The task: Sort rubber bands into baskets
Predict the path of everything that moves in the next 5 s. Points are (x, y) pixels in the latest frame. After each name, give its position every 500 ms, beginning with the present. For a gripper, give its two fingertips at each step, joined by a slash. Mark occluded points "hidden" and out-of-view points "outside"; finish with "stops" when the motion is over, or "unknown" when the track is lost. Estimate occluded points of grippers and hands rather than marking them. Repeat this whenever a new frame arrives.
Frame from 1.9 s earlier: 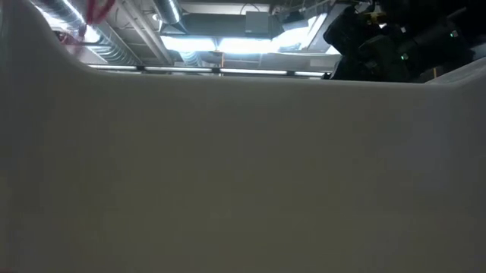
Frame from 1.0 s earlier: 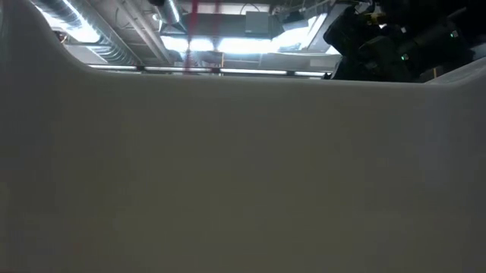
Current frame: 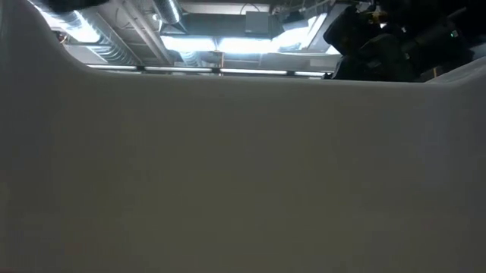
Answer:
black rubber band: hidden hidden hidden hidden hidden hidden hidden hidden hidden (146, 39) (185, 62)
robot's left gripper: (71, 11)/outside outside outside outside outside outside outside outside outside outside (201, 1)/(201, 0)

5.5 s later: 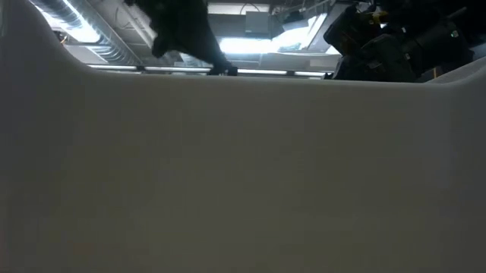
robot's left gripper: (222, 63)/(222, 62) (222, 96)/(226, 95) (201, 51)/(204, 42) (142, 13)/outside (187, 65)/(185, 58) (216, 124)/(217, 125) (217, 124)/(220, 128) (225, 89)/(228, 89) (212, 134)/(212, 136) (217, 136)/(220, 138) (217, 108)/(220, 104)

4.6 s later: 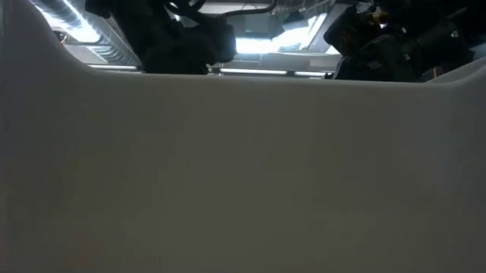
robot's left gripper: (216, 139)/(218, 140) (217, 91)/(219, 84) (130, 71)/(121, 57) outside outside outside outside outside outside outside outside

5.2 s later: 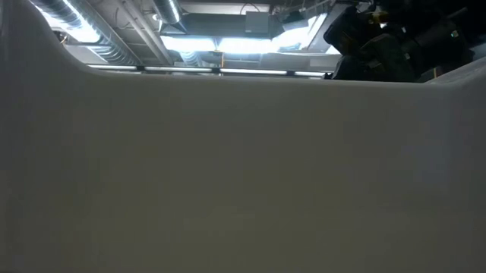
red rubber band: hidden hidden hidden (224, 24) (223, 47) (244, 59) hidden hidden hidden hidden hidden
robot's left gripper: outside outside outside outside (223, 47)/(223, 45) (232, 75)/(231, 65) (141, 53)/(125, 21) outside outside outside outside

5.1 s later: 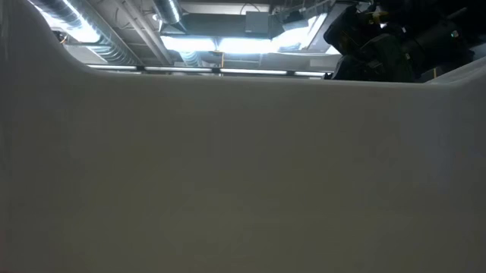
black rubber band: hidden hidden (129, 32) (199, 50) hidden hidden hidden hidden hidden hidden hidden
robot's left gripper: outside outside outside outside (242, 61)/(244, 60) (216, 83)/(221, 75) (104, 59)/(101, 41) outside outside outside outside

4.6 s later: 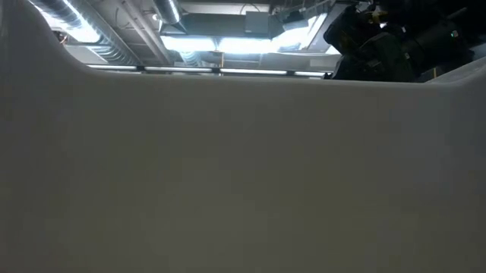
robot's left gripper: outside outside (1, 117)/(0, 117) (172, 67)/(172, 66) (215, 73)/(216, 73) (235, 83)/(235, 83) (236, 109)/(237, 110) (233, 98)/(238, 98) (208, 69)/(211, 65) (198, 30)/(198, 23) (197, 35)/(198, 29)
robot's right gripper: (292, 100)/(288, 104) (292, 99)/(288, 104) (291, 99)/(288, 103) (291, 99)/(288, 103) (292, 100)/(288, 104) (289, 103)/(288, 103) (290, 107)/(289, 104) (291, 108)/(290, 107) (301, 83)/(304, 83) (331, 112)/(335, 110) (340, 134)/(346, 134)

